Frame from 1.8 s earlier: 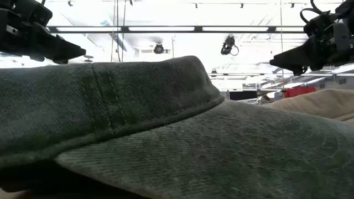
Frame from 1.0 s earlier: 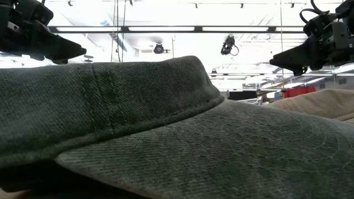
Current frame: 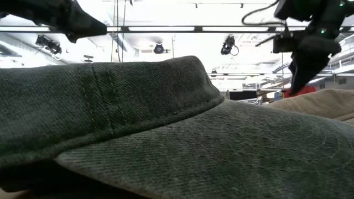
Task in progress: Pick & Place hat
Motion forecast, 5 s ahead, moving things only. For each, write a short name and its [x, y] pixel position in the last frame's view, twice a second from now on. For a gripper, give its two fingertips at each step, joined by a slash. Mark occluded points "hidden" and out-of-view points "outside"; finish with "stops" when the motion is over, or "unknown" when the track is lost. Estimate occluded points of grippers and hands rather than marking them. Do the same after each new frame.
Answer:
dark green visor hat: hidden hidden hidden [268, 73] [220, 65] hidden hidden hidden hidden hidden hidden
robot's left gripper: [108, 35]/[108, 31] [113, 53]/[114, 50] [113, 53]/[114, 50] [113, 53]/[114, 50] [113, 53]/[114, 50] [113, 53]/[114, 50] [113, 53]/[114, 50] [113, 53]/[114, 50] [113, 53]/[114, 50] [113, 54]/[114, 51] [112, 56]/[113, 53]
robot's right gripper: [294, 96]/[292, 97] [307, 116]/[306, 114] [307, 121]/[307, 121] [257, 63]/[257, 63] [215, 54]/[215, 54] [214, 94]/[214, 94] [217, 100]/[217, 99] [219, 95]/[219, 88] [201, 79]/[198, 79] [192, 94]/[187, 96] [189, 125]/[188, 122]

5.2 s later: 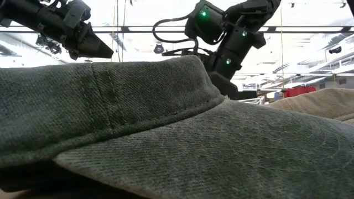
dark green visor hat: [163, 134] [163, 134] [163, 134] [163, 134] [163, 134] [163, 134] [163, 134] [163, 134] [164, 135] [170, 139] [180, 129]
robot's left gripper: [112, 56]/[113, 53] [111, 57]/[113, 54] [111, 57]/[113, 54] [111, 57]/[113, 54] [111, 57]/[113, 54] [112, 57]/[113, 54] [111, 57]/[113, 54] [111, 56]/[111, 51] [111, 56]/[111, 52] [111, 65]/[111, 62] [111, 74]/[112, 71]
robot's right gripper: [189, 121]/[188, 120] [192, 43]/[192, 43] [223, 71]/[223, 71] [223, 95]/[223, 95] [219, 95]/[222, 93] [208, 71]/[211, 68] [197, 47]/[196, 49] [207, 6]/[196, 21] outside/[209, 22] [165, 81]/[166, 95] [179, 120]/[178, 123]

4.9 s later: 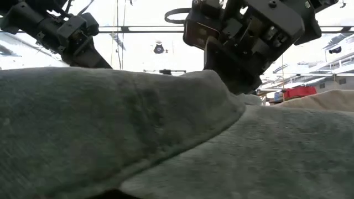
dark green visor hat: [174, 143] [201, 76] [222, 37] [224, 66] [228, 91] [227, 90] stops
tan visor hat: [326, 123] [322, 124] [320, 124] [320, 124] [320, 124] [320, 124] [320, 124] [319, 124] [317, 125] [314, 126] [313, 129]
robot's right gripper: [178, 118]/[177, 123] [174, 55]/[174, 55] [209, 5]/[209, 5] [208, 58]/[208, 58] [211, 89]/[210, 88] [216, 67]/[212, 67] [241, 37]/[229, 45] [340, 81]/[310, 93] [335, 95]/[313, 104] [286, 40]/[285, 40] [322, 107]/[289, 114]

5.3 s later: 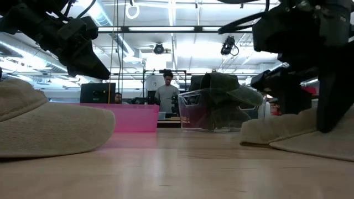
tan visor hat: [312, 134] [271, 76] [160, 25] [146, 56] [132, 88] [126, 108] [126, 113] stops
tan visor hat: [41, 113] [41, 113] [41, 113] [41, 113] [41, 113] [41, 113] [41, 113] [41, 113] [41, 113] [41, 113] [51, 101]
pink plastic bin: [110, 118] [110, 118] [110, 118] [113, 118] [116, 118] [120, 118] stops
robot's left gripper: [108, 78]/[109, 75] [109, 78]/[109, 74] [113, 68]/[116, 65] [117, 44]/[119, 40] [115, 51]/[116, 48] [112, 56]/[114, 52] [106, 52]/[108, 49] [101, 46]/[101, 46] [92, 50]/[88, 41] [37, 81]/[45, 77] [37, 98]/[44, 96]
robot's right gripper: [328, 138]/[294, 138] [242, 54]/[241, 55] [152, 10]/[152, 10] [132, 51]/[133, 51] [120, 89]/[120, 89] [125, 94]/[126, 89] [147, 45]/[146, 42] [170, 29]/[170, 29] [174, 20]/[173, 22] [173, 24]/[169, 29] [175, 26]/[170, 32]

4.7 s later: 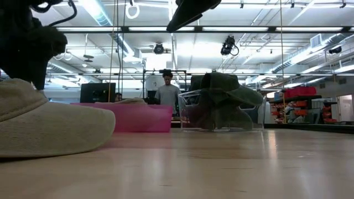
tan visor hat: [41, 113] [57, 93] [73, 72] [90, 61] [107, 86] [121, 106] [123, 102] stops
tan visor hat: [36, 122] [36, 122] [36, 122] [36, 122] [36, 122] [36, 122] [36, 122] [36, 122] [34, 122] [31, 122] [29, 122]
robot's left gripper: [29, 92]/[41, 89] [44, 100]/[44, 100] [59, 66]/[60, 66] [100, 43]/[100, 43] [127, 73]/[127, 72] [123, 105]/[126, 106] [123, 81]/[127, 80] [121, 62]/[124, 60] [96, 48]/[95, 42] [84, 68]/[84, 54] [46, 85]/[46, 69]
robot's right gripper: [174, 25]/[169, 30] [178, 28]/[171, 31] [174, 27]/[173, 27] [169, 19]/[164, 22] [168, 17]/[162, 21] [178, 27]/[170, 29] [205, 45]/[201, 48] [214, 62]/[202, 65] [215, 59]/[205, 63] [220, 55]/[206, 62] [221, 57]/[206, 64]

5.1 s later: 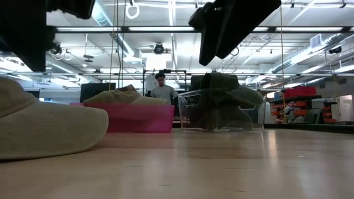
tan visor hat: [124, 101] [124, 101] [124, 101] [124, 101] [124, 101] [124, 101] [124, 108] stops
tan visor hat: [29, 122] [29, 122] [29, 130] [36, 101] [73, 84] [116, 70] [122, 97] stops
robot's left gripper: [42, 73]/[42, 55] [7, 81]/[16, 66] outside [19, 92]/[19, 92] [74, 32]/[74, 32] [122, 58]/[122, 58] [122, 93]/[122, 93] [121, 88]/[123, 92] [121, 38]/[122, 36] [102, 17]/[104, 16] [97, 55]/[96, 52]
robot's right gripper: [220, 57]/[204, 64] [201, 45]/[186, 53] [183, 32]/[170, 41] [192, 36]/[177, 44] [195, 13]/[186, 18] [232, 28]/[222, 28] [232, 38]/[224, 38] [245, 70]/[237, 67] [240, 60]/[234, 58] [254, 24]/[252, 26] [265, 35]/[264, 37]

